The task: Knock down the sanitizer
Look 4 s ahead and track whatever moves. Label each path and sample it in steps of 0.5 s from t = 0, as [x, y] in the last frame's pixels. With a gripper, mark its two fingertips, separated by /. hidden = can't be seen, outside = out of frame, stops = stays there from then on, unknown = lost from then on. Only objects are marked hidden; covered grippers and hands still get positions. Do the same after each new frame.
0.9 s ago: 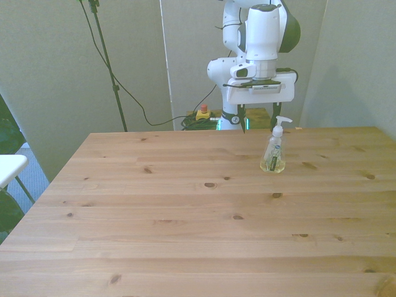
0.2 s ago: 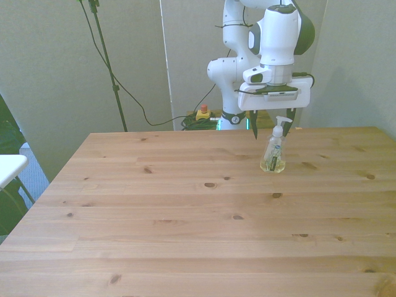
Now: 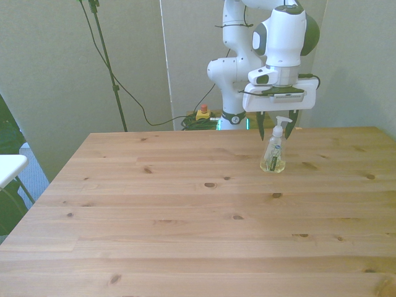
clear sanitizer pump bottle: [274, 152] [274, 152] [274, 152] [273, 180] [273, 192] stops
robot gripper: [262, 140]/[286, 139] [270, 142]/[286, 142] [279, 145]/[282, 145] [276, 156]/[278, 156] [272, 168]/[275, 168] [273, 163]/[275, 163] [274, 147]/[276, 147] [268, 145]/[275, 145] [264, 144]/[279, 144]

